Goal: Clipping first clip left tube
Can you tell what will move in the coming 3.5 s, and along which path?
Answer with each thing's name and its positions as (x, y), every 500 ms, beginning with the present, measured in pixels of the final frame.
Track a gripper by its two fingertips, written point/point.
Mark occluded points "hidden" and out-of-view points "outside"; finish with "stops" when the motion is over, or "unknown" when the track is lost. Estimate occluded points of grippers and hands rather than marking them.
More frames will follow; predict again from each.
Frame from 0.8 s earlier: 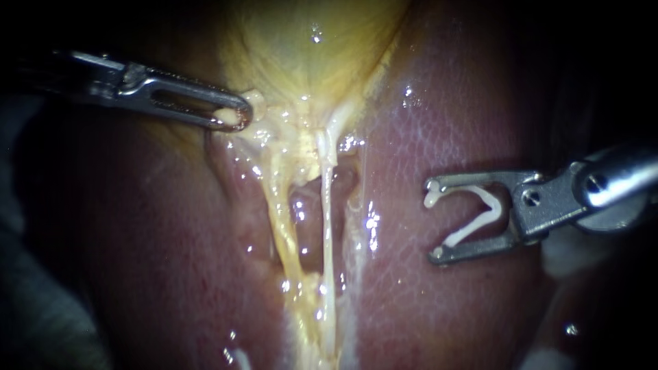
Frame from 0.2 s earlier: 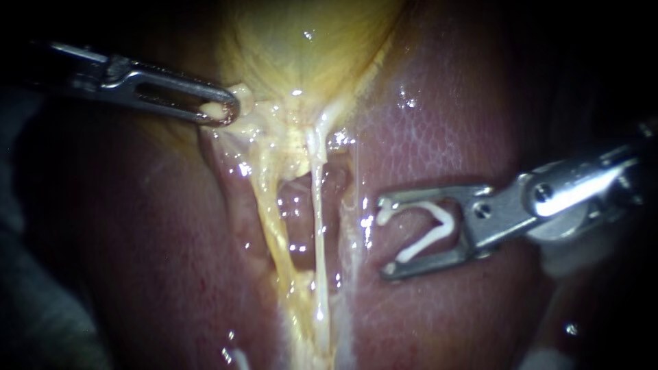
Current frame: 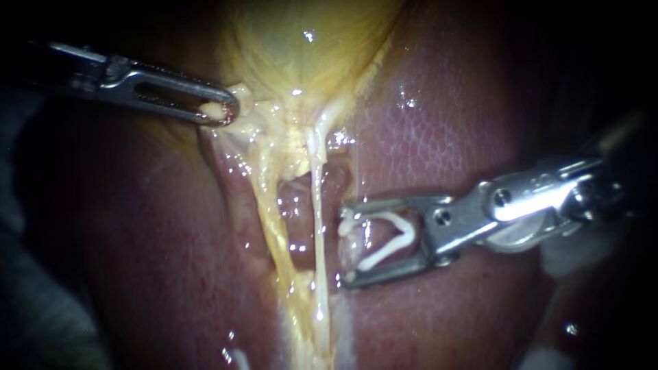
white surgical clip: (380, 239) (329, 248) (332, 246) (309, 246) (292, 265) (277, 290) (268, 296) (269, 274)
right gripper: (340, 211)/(342, 283) (296, 226)/(291, 288) (300, 225)/(297, 282) (278, 225)/(273, 280) (258, 245)/(256, 300) (240, 270)/(241, 326) (229, 281)/(231, 326) (229, 271)/(228, 288)

